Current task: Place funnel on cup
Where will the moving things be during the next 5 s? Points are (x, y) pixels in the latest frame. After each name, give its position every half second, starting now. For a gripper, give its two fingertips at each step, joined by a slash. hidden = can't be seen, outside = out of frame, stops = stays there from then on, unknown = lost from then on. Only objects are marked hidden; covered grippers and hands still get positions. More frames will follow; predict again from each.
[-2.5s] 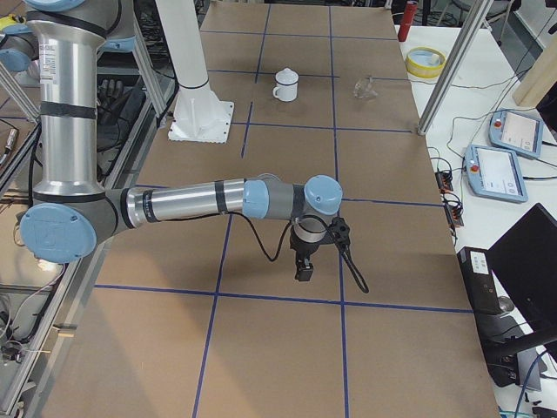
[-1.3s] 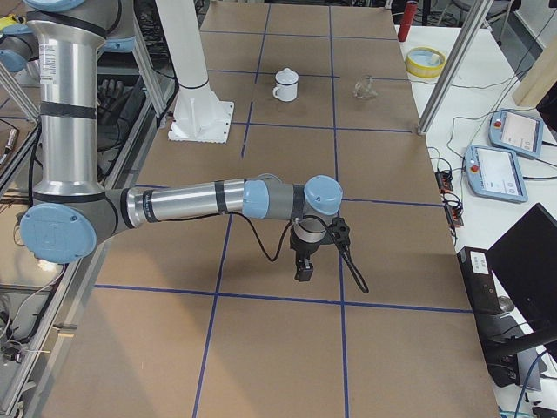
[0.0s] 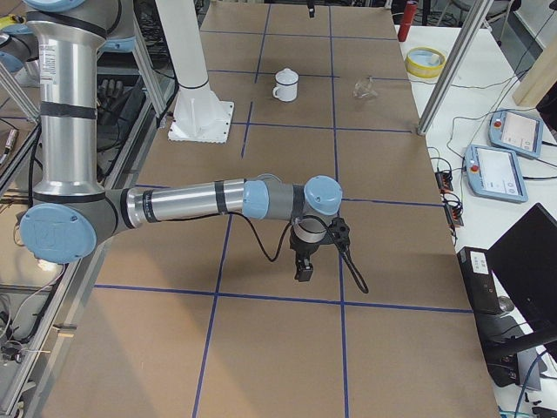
white cup lid with knob: (286, 76) (286, 76) (286, 76) (286, 76) (287, 75) (288, 72) (290, 69) (287, 65) (285, 60) (281, 60) (275, 70)
robot's left gripper: (306, 26)/(306, 30) (295, 51)/(298, 59) (287, 65)/(291, 75) (284, 68)/(288, 78) (282, 69)/(285, 79) (283, 74)/(284, 78) (285, 69)/(286, 73) (286, 46)/(287, 49) (280, 40)/(280, 43) (276, 60)/(277, 63) (270, 70)/(270, 73)

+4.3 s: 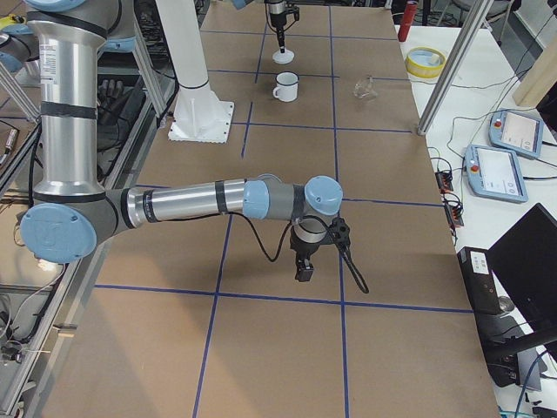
white cup lid with knob: (283, 57) (277, 67) (273, 74) stops
robot's left gripper: (279, 54)/(279, 57) (270, 68)/(271, 71) (269, 72)/(270, 75) (270, 75)/(270, 78) (271, 71)/(272, 78) (284, 53)/(287, 60) (306, 46)/(315, 48) (333, 61)/(349, 57) (355, 77)/(371, 70) (358, 86)/(374, 79) (364, 86)/(371, 83)

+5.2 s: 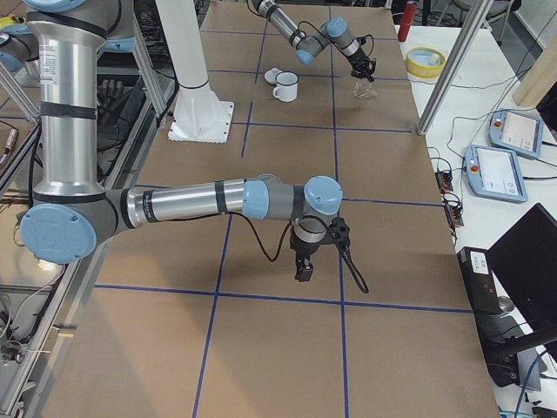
clear glass funnel: (365, 88) (351, 68) (338, 47) (308, 51) (276, 61) (279, 66) (285, 76) stops
robot's left gripper: (367, 85)/(369, 83) (373, 70)/(374, 69) (351, 45)/(352, 45) (302, 52)/(303, 52) (282, 67)/(283, 67) (285, 75)/(285, 75) (288, 83)/(289, 83) (289, 84)/(289, 84) (288, 83)/(290, 85) (287, 74)/(294, 83) (303, 49)/(306, 58)

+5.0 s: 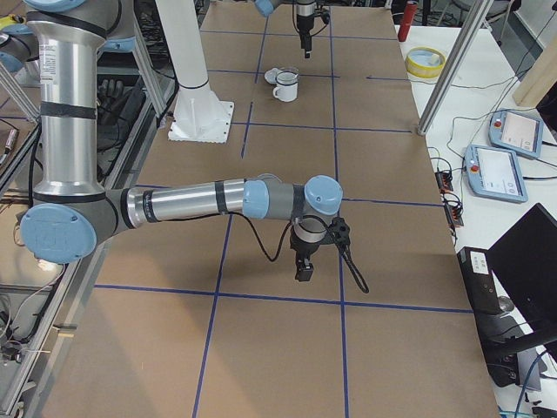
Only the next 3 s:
robot's left gripper: (304, 47)/(307, 55) (315, 13)/(313, 22) outside outside stops

